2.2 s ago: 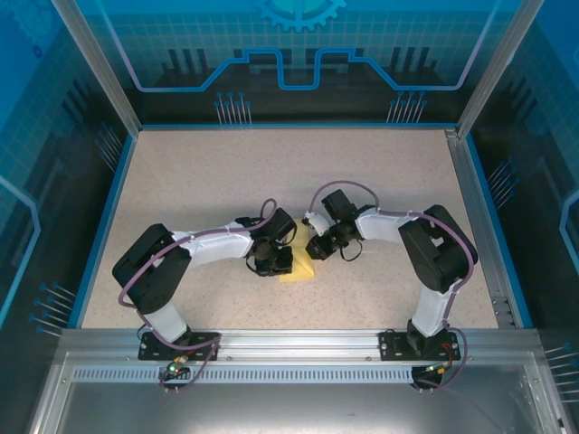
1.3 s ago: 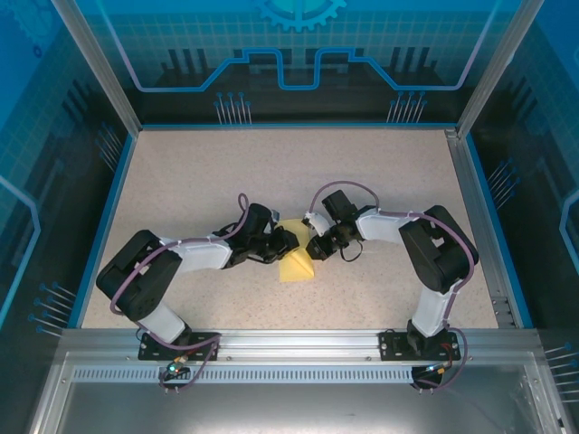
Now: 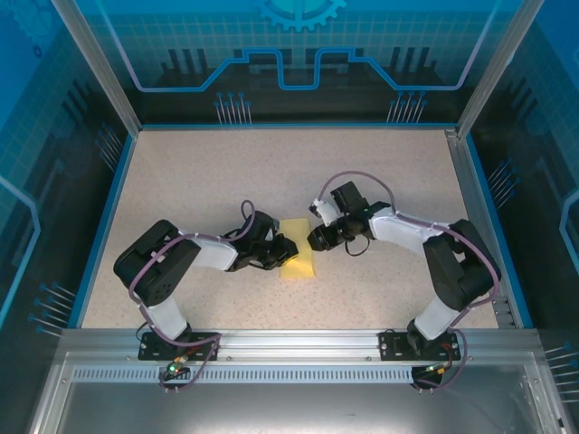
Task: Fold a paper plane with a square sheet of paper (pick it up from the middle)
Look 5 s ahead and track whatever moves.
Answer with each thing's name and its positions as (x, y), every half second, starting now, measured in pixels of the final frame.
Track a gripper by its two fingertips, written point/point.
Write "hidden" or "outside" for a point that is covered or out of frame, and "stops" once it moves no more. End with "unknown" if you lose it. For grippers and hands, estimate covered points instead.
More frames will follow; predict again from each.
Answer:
robot's right gripper: (309, 244)/(314, 241) (296, 264)/(298, 264) (300, 268)/(301, 268) (302, 269)/(304, 269) (304, 269)/(305, 269) (306, 273)/(308, 273) (300, 264)/(302, 264) (301, 269)/(303, 270) (305, 273)/(307, 273) (308, 275)/(310, 275) (311, 277)/(313, 278)

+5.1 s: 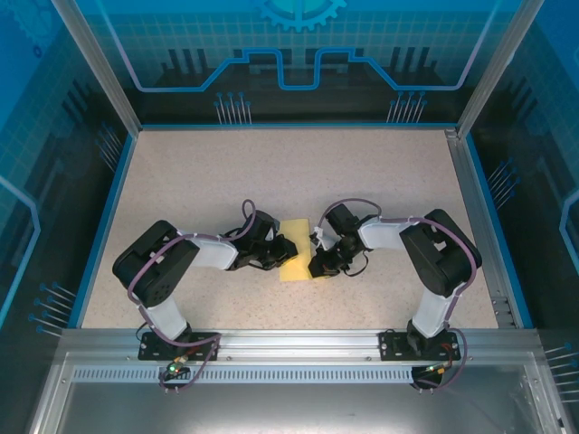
robot's left gripper: (293, 256)/(296, 254) (293, 257)/(296, 255) (293, 257)/(296, 255) (292, 257)/(296, 255) (295, 254)/(298, 251) (300, 264)/(301, 263) (296, 262)/(297, 261) (288, 256)/(290, 255) (282, 251)/(284, 250) (277, 250)/(279, 249) (267, 249)/(270, 247)

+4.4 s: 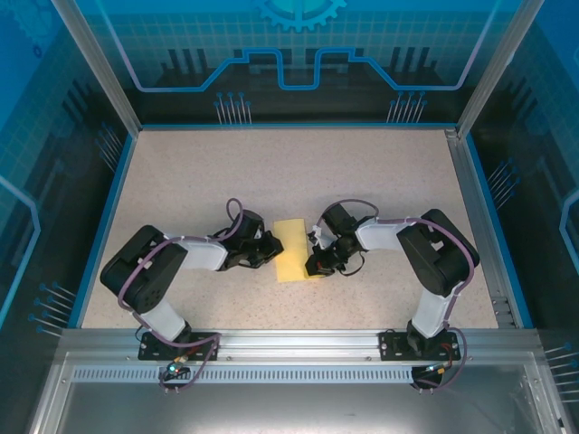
robot's left gripper: (279, 251)/(281, 250) (271, 248)/(273, 247) (277, 241)/(280, 238) (288, 257)/(291, 255) stops
robot's right gripper: (308, 276)/(308, 276) (308, 276)/(308, 276) (307, 276)/(307, 276) (307, 276)/(307, 276) (300, 268)/(300, 268) (295, 267)/(295, 267) (295, 268)/(295, 268) (295, 268)/(295, 268) (296, 268)/(296, 268) (302, 272)/(303, 272) (312, 270)/(318, 272)

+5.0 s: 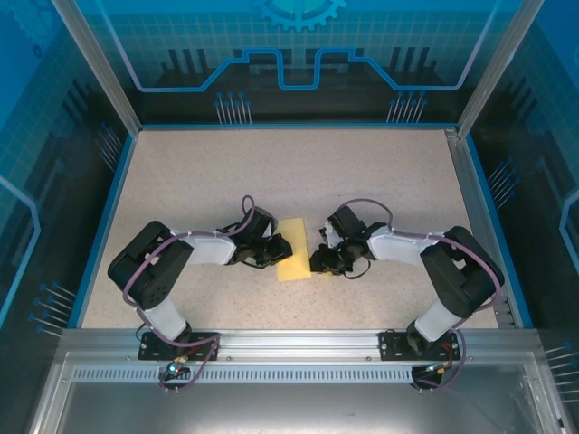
yellow folded paper: (292, 250) (292, 250) (290, 249) (289, 249) (293, 247) (325, 236) (321, 241) (309, 244) (305, 245) stops
robot's left gripper: (287, 256)/(291, 254) (287, 256)/(290, 254) (287, 256)/(290, 254) (284, 250)/(290, 247) (268, 239)/(276, 235) (239, 235)/(250, 229) (213, 243)/(226, 237) (216, 250)/(231, 243) (239, 254)/(257, 245) stops
robot's right gripper: (312, 270)/(318, 271) (303, 258)/(313, 260) (300, 257)/(308, 259) (299, 256)/(303, 257) (306, 255)/(306, 255) (335, 228)/(335, 228) (312, 249)/(314, 248) (279, 254)/(291, 250) (296, 232)/(309, 232) (293, 222)/(310, 227) (294, 208)/(313, 214)

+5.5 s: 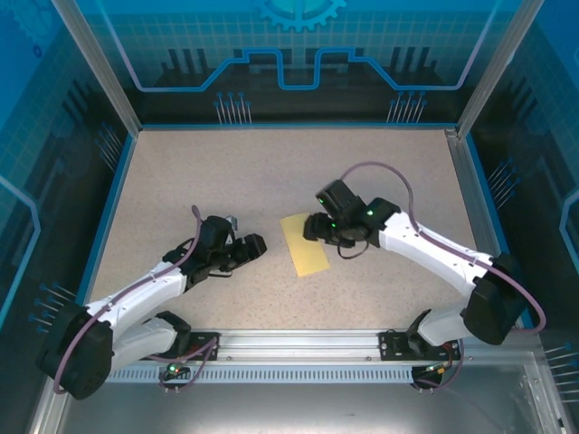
robot's left gripper: (245, 256)/(263, 246) (266, 262)/(284, 254) (282, 246)/(295, 240) (285, 239)/(298, 233) (284, 239)/(297, 232) (286, 238)/(298, 232) (292, 241)/(299, 237) stops
robot's right gripper: (309, 232)/(330, 236) (321, 240)/(336, 242) (316, 241)/(328, 244) (313, 244)/(324, 247) (313, 254)/(323, 256) (314, 256)/(325, 258) (319, 254)/(329, 257) (317, 257)/(327, 261) (316, 259)/(326, 263) (313, 256)/(324, 260) (314, 255)/(324, 258)

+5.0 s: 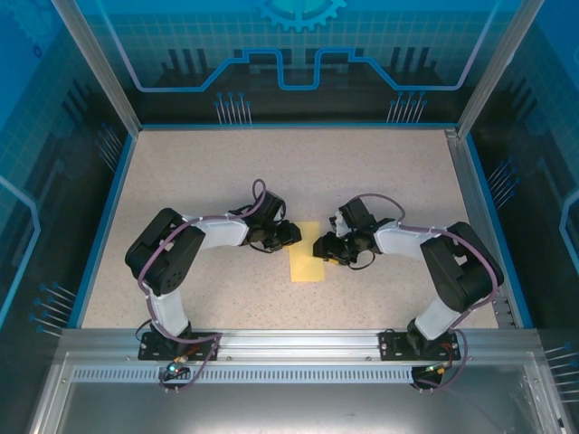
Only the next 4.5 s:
robot's right gripper: (314, 255)/(324, 259) (314, 258)/(324, 261) (315, 259)/(325, 263) (316, 259)/(325, 262) (313, 265)/(322, 268) (311, 265)/(321, 269) (312, 262)/(323, 266) (315, 268)/(326, 273) (313, 268)/(323, 274) (311, 259)/(320, 264)

